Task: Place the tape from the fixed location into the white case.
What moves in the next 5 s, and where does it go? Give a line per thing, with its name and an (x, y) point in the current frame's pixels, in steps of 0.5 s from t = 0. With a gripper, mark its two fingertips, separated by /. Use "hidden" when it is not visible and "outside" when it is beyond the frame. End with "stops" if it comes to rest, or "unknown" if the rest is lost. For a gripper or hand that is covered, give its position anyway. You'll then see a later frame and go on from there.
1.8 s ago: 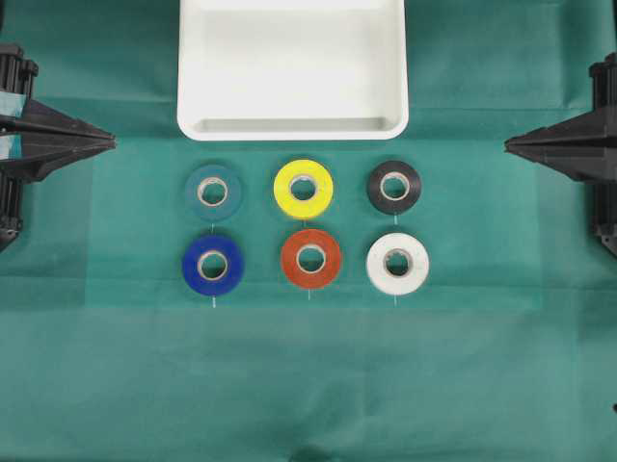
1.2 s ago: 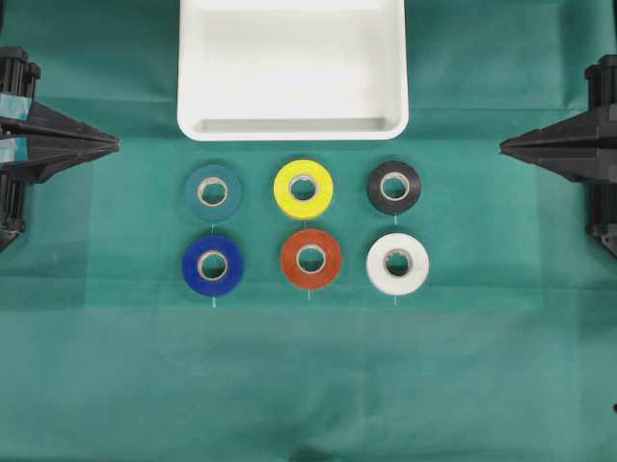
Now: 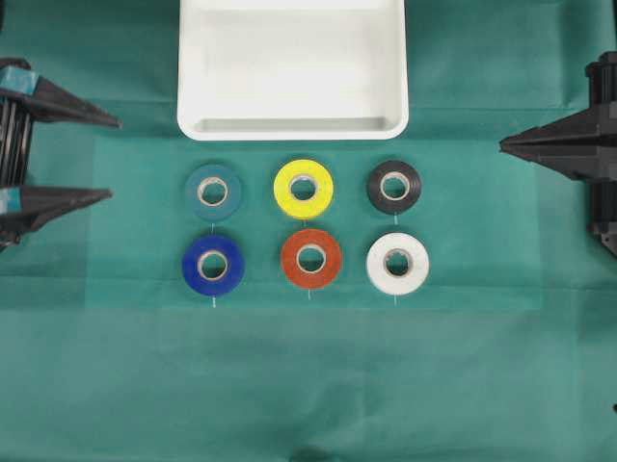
left gripper: (121, 124)/(112, 193) (125, 141)/(112, 211) (140, 157)/(125, 228) (244, 174)/(232, 246) (352, 193)/(340, 269) (428, 212)/(416, 289) (457, 221)/(446, 297) (453, 223)/(441, 299) (437, 222)/(422, 299) (420, 219)/(405, 297) (416, 223)/(401, 300)
right gripper: (499, 142)/(499, 149) (497, 142)/(497, 149) (494, 143)/(494, 150) (492, 143)/(492, 150) (491, 144)/(491, 151) (489, 144)/(489, 151) (488, 144)/(488, 151) (487, 145)/(487, 151) (485, 146)/(485, 152) stops

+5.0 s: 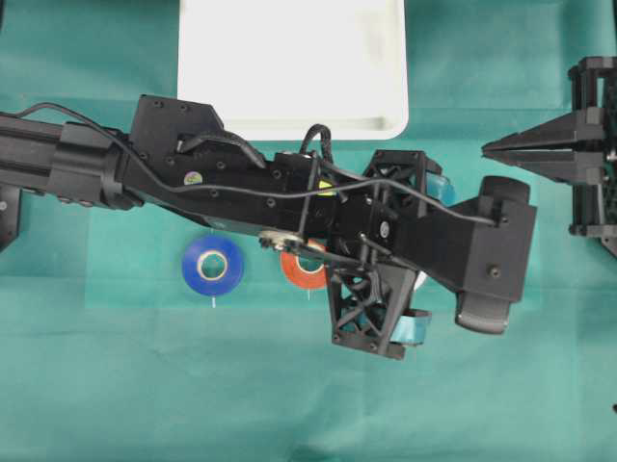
left gripper: (416, 223)/(401, 300) (413, 228)/(398, 302) (408, 234)/(393, 303) (404, 236)/(389, 301) (404, 235)/(390, 298) (403, 237)/(390, 298) (403, 239)/(390, 299) (404, 238)/(391, 298) (403, 236)/(392, 291) stops
right gripper: (482, 147)/(482, 154) (481, 147)/(481, 154) (480, 147)/(480, 154) (476, 150)/(476, 157) (475, 150)/(475, 157) (474, 151)/(474, 157) (473, 151)/(473, 158) stops

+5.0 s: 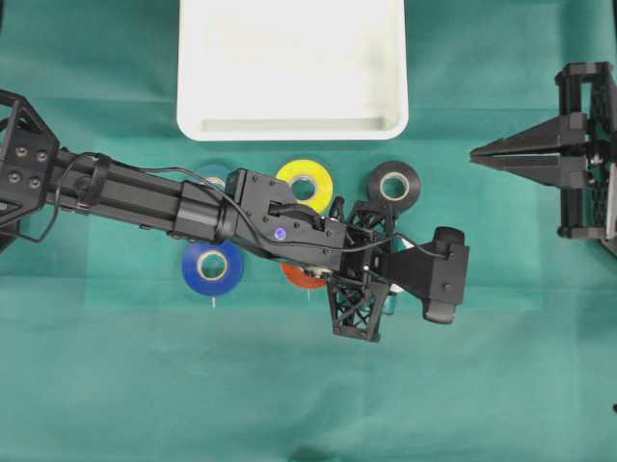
white tape roll: (398, 264) (397, 261) (392, 253) (390, 245) (382, 230) (381, 227) (381, 227) (381, 210) (376, 129) (342, 24) (325, 3)
left gripper: (404, 236)/(392, 293) (403, 231)/(391, 292) (398, 220)/(386, 287) (397, 209)/(384, 281) (391, 190)/(374, 270) (389, 188)/(373, 268) (389, 188)/(373, 268) (388, 170)/(375, 250) (378, 87)/(371, 167) (339, 12)/(342, 63) (320, 0)/(329, 40)

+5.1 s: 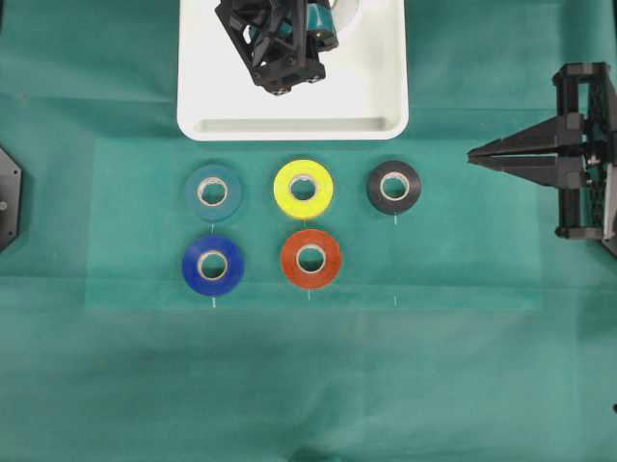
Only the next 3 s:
white tape roll: (323, 3) (309, 14) (295, 25) (283, 38) (274, 49) (278, 52) (282, 59)
left gripper: (317, 0)/(327, 39) (303, 0)/(313, 48) (290, 3)/(299, 56) (279, 16)/(287, 65) (271, 26)/(278, 72) (274, 27)/(282, 76) (277, 29)/(287, 85)

